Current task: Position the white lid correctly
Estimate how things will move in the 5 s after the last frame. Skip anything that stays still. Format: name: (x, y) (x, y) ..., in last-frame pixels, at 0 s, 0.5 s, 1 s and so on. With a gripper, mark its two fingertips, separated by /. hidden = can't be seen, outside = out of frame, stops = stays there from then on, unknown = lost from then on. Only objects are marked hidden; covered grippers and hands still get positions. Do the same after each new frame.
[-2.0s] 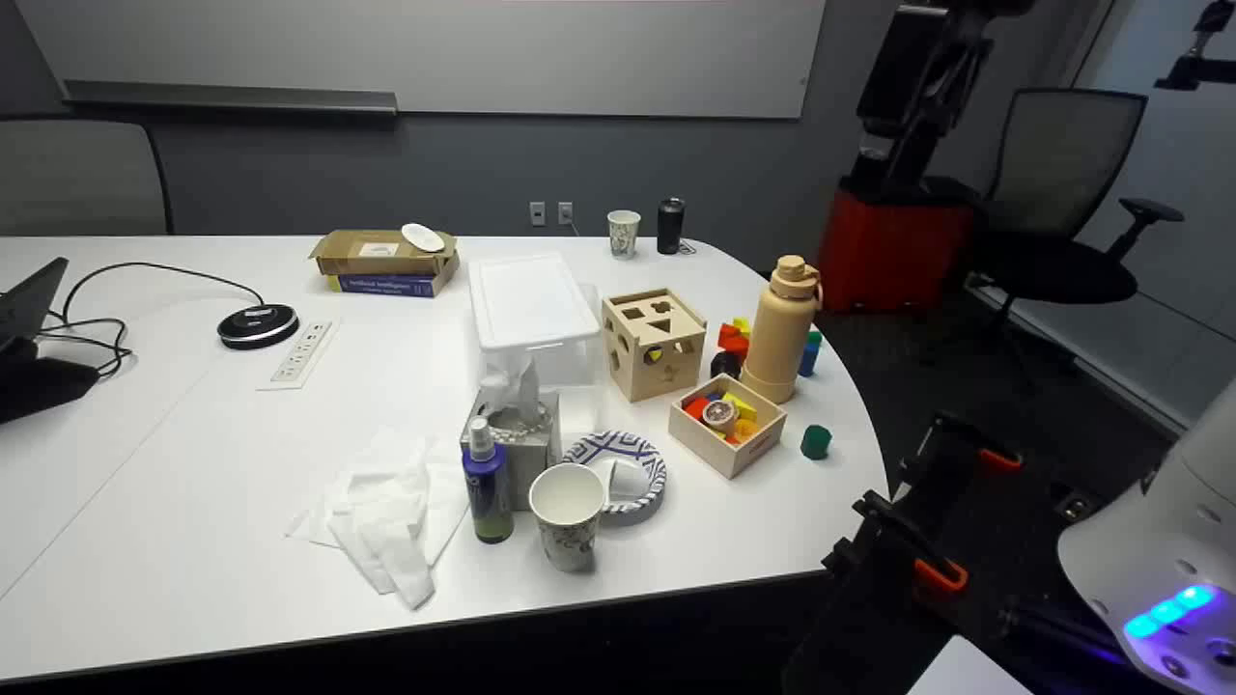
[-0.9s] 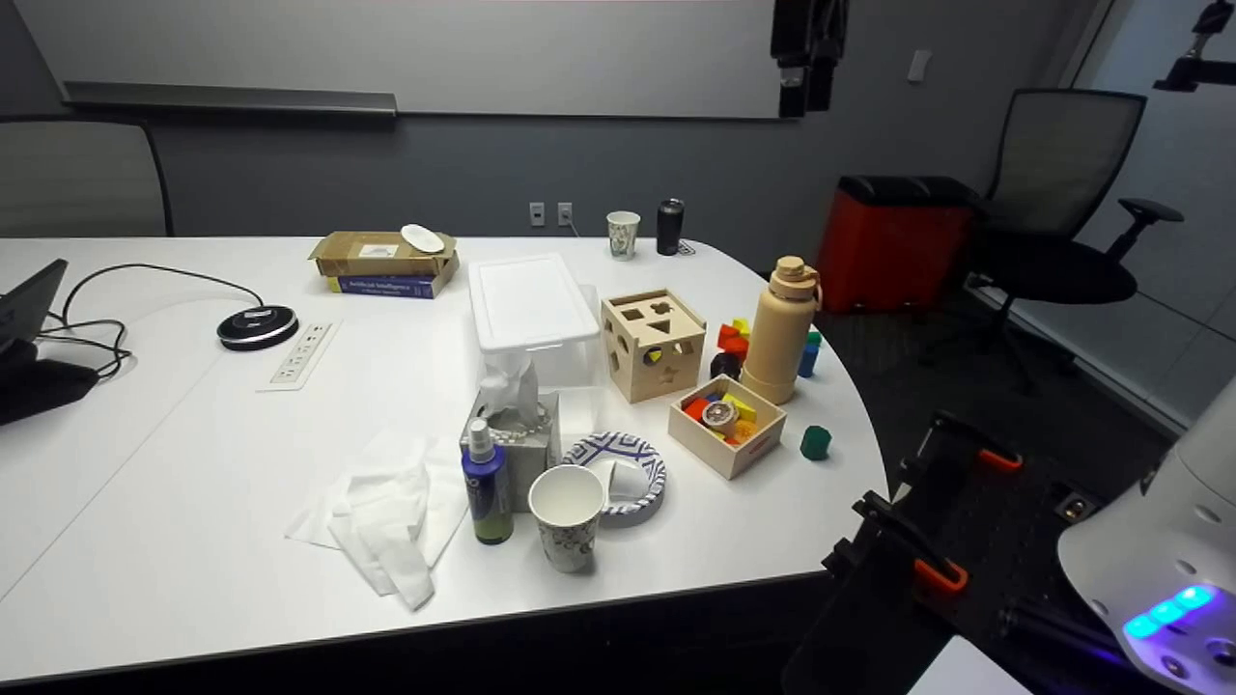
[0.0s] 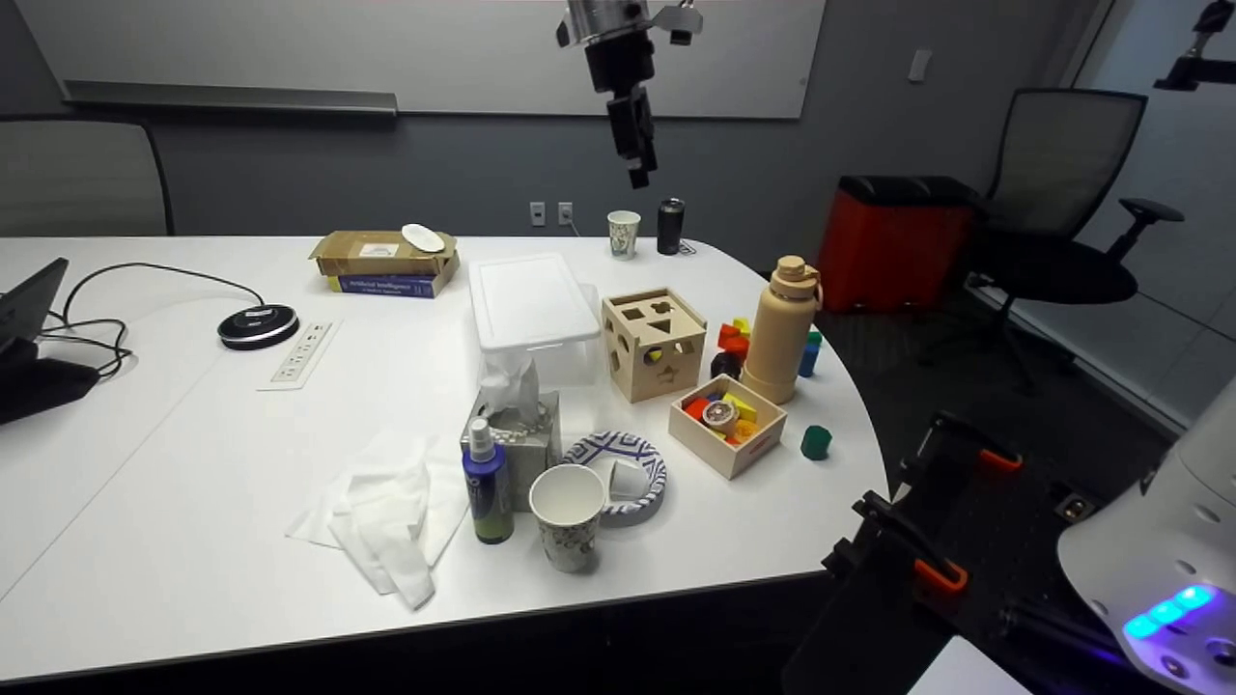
gripper: (648, 171)/(641, 186) (580, 208)/(565, 224) (567, 259)/(552, 278) (578, 300)/(564, 319) (583, 315)/(570, 335) (594, 342)/(582, 362) (596, 358)/(585, 378) (605, 361)/(595, 380) (598, 350)/(587, 367) (578, 323)/(570, 341) (575, 325)/(569, 346)

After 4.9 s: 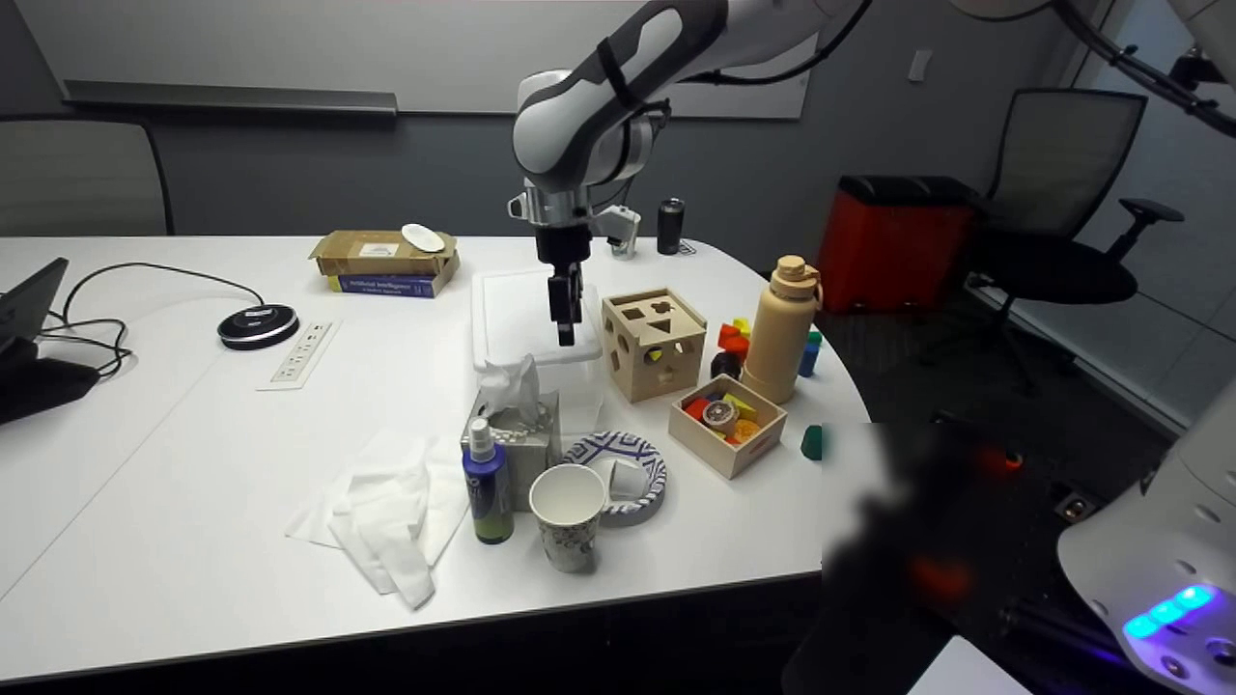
gripper: (574, 323)/(568, 344) (584, 328)/(577, 350) (589, 337)/(580, 357) (587, 345)/(578, 365) (581, 347)/(572, 367) (563, 340)/(553, 360) (566, 346)/(556, 368) (570, 358)/(561, 379) (570, 368)/(561, 389) (574, 372)/(564, 392) (578, 377)/(562, 394)

